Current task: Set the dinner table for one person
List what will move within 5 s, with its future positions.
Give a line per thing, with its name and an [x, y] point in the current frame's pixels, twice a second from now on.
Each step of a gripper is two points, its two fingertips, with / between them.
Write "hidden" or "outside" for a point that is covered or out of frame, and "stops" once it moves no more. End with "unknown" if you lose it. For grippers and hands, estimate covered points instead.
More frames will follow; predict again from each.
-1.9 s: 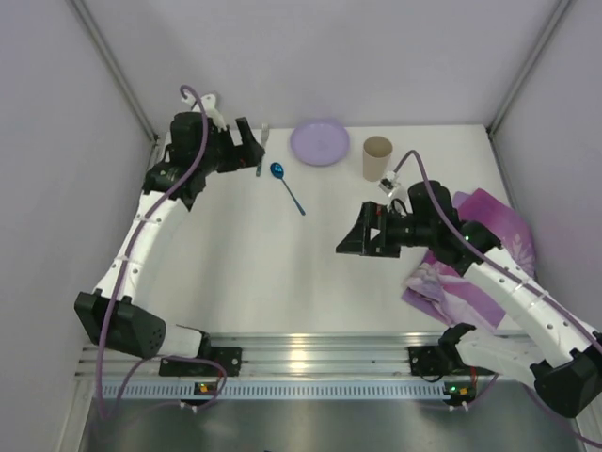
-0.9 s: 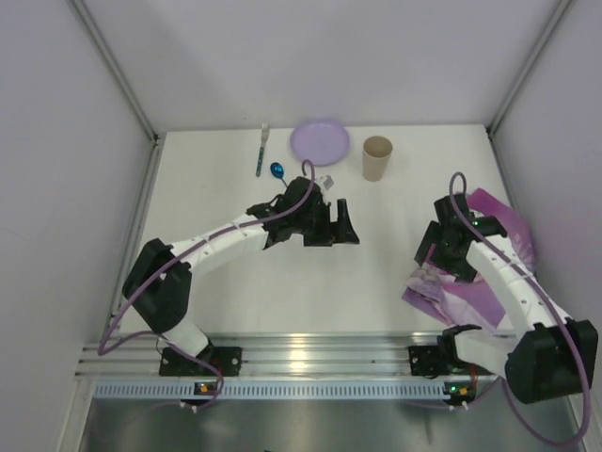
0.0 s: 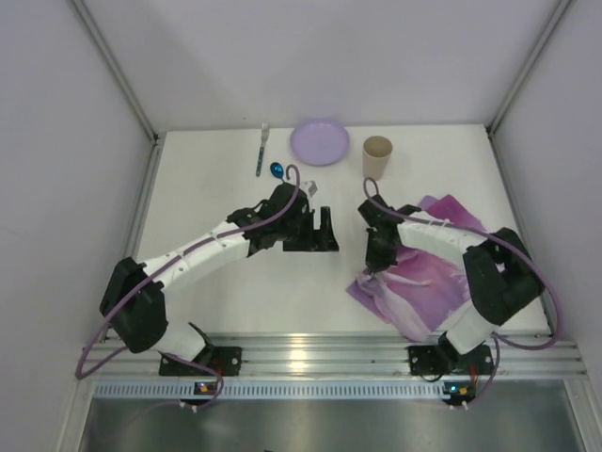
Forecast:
purple printed placemat: [424, 269] [400, 272] [396, 276] [399, 277] [377, 276] [347, 272] [345, 272] [337, 269] [333, 273] stops
robot's left gripper: [311, 248]/[337, 248] [290, 268]/[316, 268] [318, 269]/[340, 271] [356, 295]/[361, 296] [331, 281]/[331, 281] [307, 277]/[307, 277] [307, 278]/[307, 278] [277, 275]/[277, 275] [233, 288]/[234, 288] [221, 279]/[245, 264] [249, 252]/[272, 247]
robot's right gripper: [373, 270]/[374, 271] [367, 264]/[367, 264] [386, 298]/[386, 298] [388, 297]/[389, 297] [381, 296]/[396, 296] [379, 299]/[413, 304] [375, 303]/[393, 309] [386, 283]/[386, 283] [422, 266]/[428, 268] [420, 255]/[453, 267] [416, 235]/[448, 248]

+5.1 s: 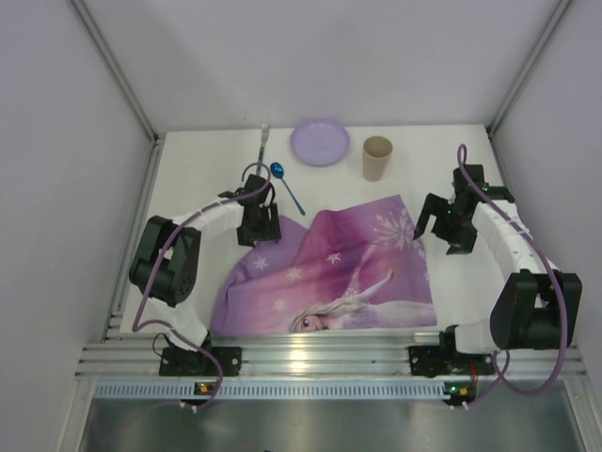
purple printed placemat: [331, 274] [332, 270] [303, 258] [297, 255] [300, 256] [308, 258] stops
blue spoon: [286, 186] [286, 186] [283, 180] [282, 179] [282, 179] [282, 179] [282, 179] [282, 179] [282, 179] [281, 177] [279, 172]
robot's left gripper: [255, 245]/[277, 241] [272, 231]/[272, 231] [211, 200]/[212, 200] [205, 233]/[230, 220] [198, 233]/[223, 219] [199, 232]/[223, 218] [233, 191]/[256, 178] [269, 180]/[291, 172] [271, 182]/[287, 178] [277, 175]/[279, 174] [275, 168]/[275, 168]
robot's right gripper: [416, 238]/[448, 252] [404, 247]/[435, 259] [386, 243]/[417, 253] [374, 247]/[405, 256] [365, 280]/[365, 280] [379, 284]/[379, 284] [373, 254]/[401, 258] [386, 254]/[420, 259] [392, 258]/[428, 264] stops

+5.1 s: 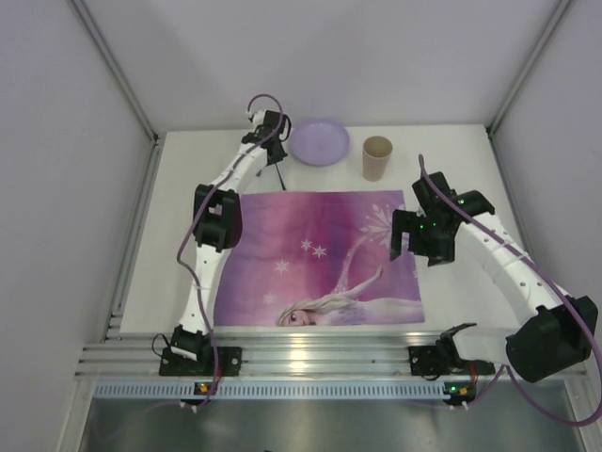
blue spoon: [278, 170] [276, 152] [293, 170] [328, 209] [338, 212] [337, 214] [338, 214] [337, 215] [336, 217] [347, 230] [384, 262]
robot's left gripper: [273, 160]/[273, 160] [262, 110]/[262, 110] [296, 169]/[296, 169] [327, 202]/[327, 202] [336, 201]/[336, 201] [335, 203]/[335, 203] [336, 203]/[336, 203] [336, 203]/[336, 203] [336, 204]/[336, 204] [318, 209]/[341, 206] [291, 220]/[316, 216]
robot's right gripper: [393, 258]/[429, 263] [385, 253]/[419, 259] [355, 211]/[382, 216] [339, 220]/[358, 222] [338, 226]/[353, 228] [341, 222]/[356, 225] [332, 229]/[335, 230] [333, 235]/[345, 236] [333, 237]/[334, 237] [346, 243]/[346, 243] [389, 278]/[389, 278]

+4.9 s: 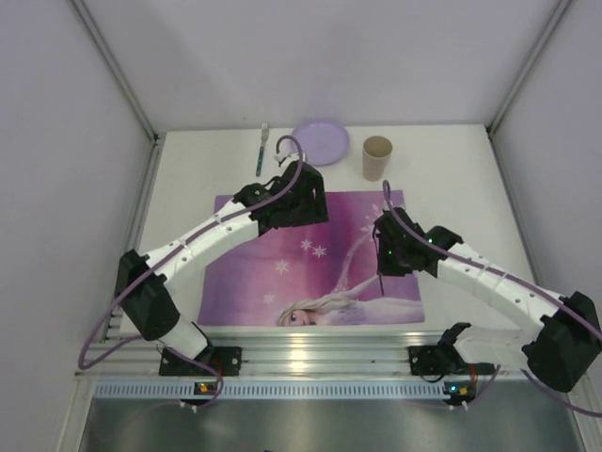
blue spoon: [377, 257] [388, 265] [381, 261] stops
teal-handled fork: [262, 150] [262, 150] [262, 150] [262, 150] [262, 150] [262, 150] [259, 150] [250, 156] [239, 236] [239, 256] [241, 265]
robot's left gripper: [301, 218]/[326, 215] [282, 225]/[306, 221] [260, 215]/[283, 208] [258, 168]/[281, 166] [253, 161]/[273, 157] [259, 156]/[270, 153] [259, 159]/[261, 159] [247, 146]/[249, 145] [238, 243]/[240, 243] [237, 267]/[241, 266] [229, 244]/[248, 241]
robot's right gripper: [380, 271]/[380, 271] [391, 276]/[391, 276] [373, 279]/[391, 276] [361, 244]/[389, 243] [383, 266]/[414, 265] [375, 270]/[405, 268] [367, 265]/[396, 261] [356, 256]/[384, 252] [330, 224]/[358, 220] [312, 201]/[339, 198] [320, 163]/[345, 169]

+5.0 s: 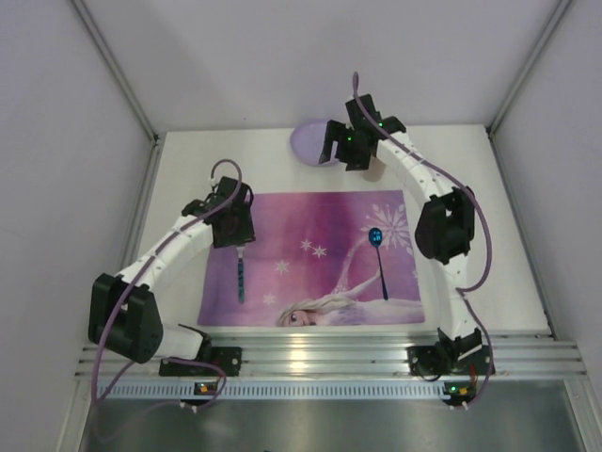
lilac plate: [320, 142] [320, 142] [320, 142] [318, 141] [318, 141] [301, 248] [301, 259] stops
beige cup: [376, 157] [398, 144] [398, 144] [398, 144] [398, 144] [398, 144] [398, 144] [398, 144] [397, 144] [393, 146] [391, 148]
robot's left gripper: [229, 244]/[248, 241] [236, 238]/[255, 235] [248, 228]/[263, 225] [249, 225]/[263, 222] [244, 203]/[261, 200] [229, 191]/[247, 187] [229, 200]/[246, 197] [226, 206]/[243, 202] [225, 199]/[243, 196] [229, 192]/[246, 189] [231, 191]/[247, 188]
robot's right gripper: [320, 163]/[345, 169] [321, 152]/[345, 162] [338, 144]/[354, 154] [345, 151]/[345, 152] [352, 136]/[352, 136] [336, 244]/[336, 244] [329, 248]/[334, 248] [331, 201]/[363, 200] [397, 129]/[422, 144] [408, 146]/[410, 147] [409, 147]/[409, 147]

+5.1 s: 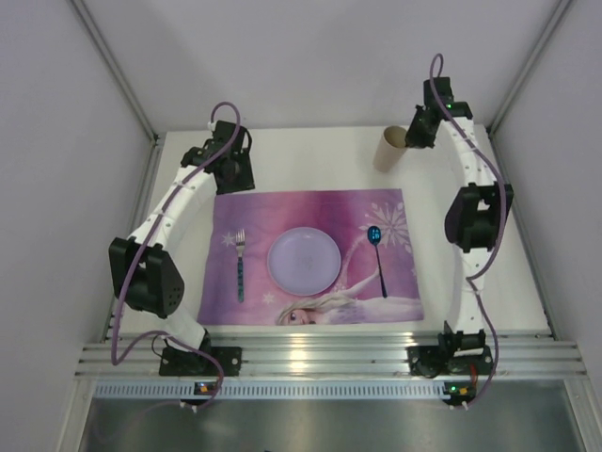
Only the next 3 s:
beige cup: [390, 148] [373, 176] [371, 197] stops
robot's left gripper: [231, 191]/[248, 188] [232, 210]/[248, 207] [227, 210]/[244, 207] [227, 211]/[244, 208] [226, 213]/[243, 209] [229, 219]/[245, 216] [197, 216]/[229, 207]
robot's right gripper: [407, 146]/[408, 146] [383, 182]/[383, 182] [387, 186]/[387, 186] [385, 191]/[389, 192] [373, 183]/[406, 185] [390, 159]/[428, 164] [401, 257]/[431, 264]

